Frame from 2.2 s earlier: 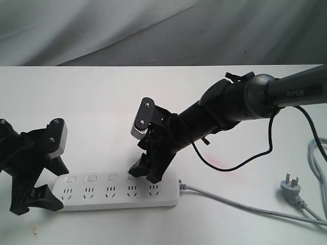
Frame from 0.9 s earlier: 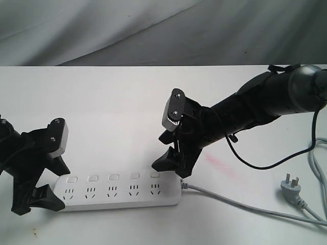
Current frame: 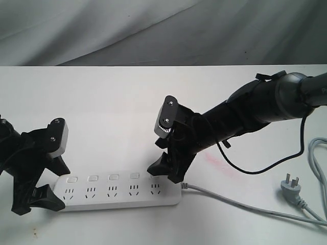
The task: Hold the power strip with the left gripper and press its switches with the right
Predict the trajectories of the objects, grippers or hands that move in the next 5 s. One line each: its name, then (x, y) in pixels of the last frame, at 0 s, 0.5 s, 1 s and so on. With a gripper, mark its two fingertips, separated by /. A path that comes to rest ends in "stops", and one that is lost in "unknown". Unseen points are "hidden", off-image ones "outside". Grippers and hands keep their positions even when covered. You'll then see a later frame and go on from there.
right gripper: (148, 171)/(149, 168) (148, 172)/(150, 169) (149, 172)/(150, 169) (144, 127)/(146, 124) outside outside outside outside outside outside outside

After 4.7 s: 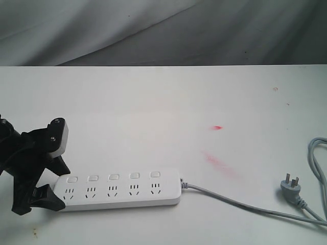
left gripper: (64, 207)/(69, 173) (64, 207)/(69, 173) (64, 207)/(69, 173) (64, 207)/(69, 173) (64, 207)/(69, 173) (64, 207)/(69, 173) (64, 207)/(69, 173) (64, 207)/(69, 173) (65, 202)/(68, 167) (66, 197)/(67, 160) (67, 191)/(65, 152)

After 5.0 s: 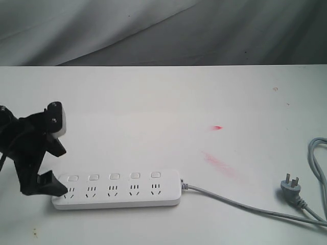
left gripper: (67, 191)/(65, 152) (45, 71)/(38, 32) outside outside outside outside outside outside outside outside outside

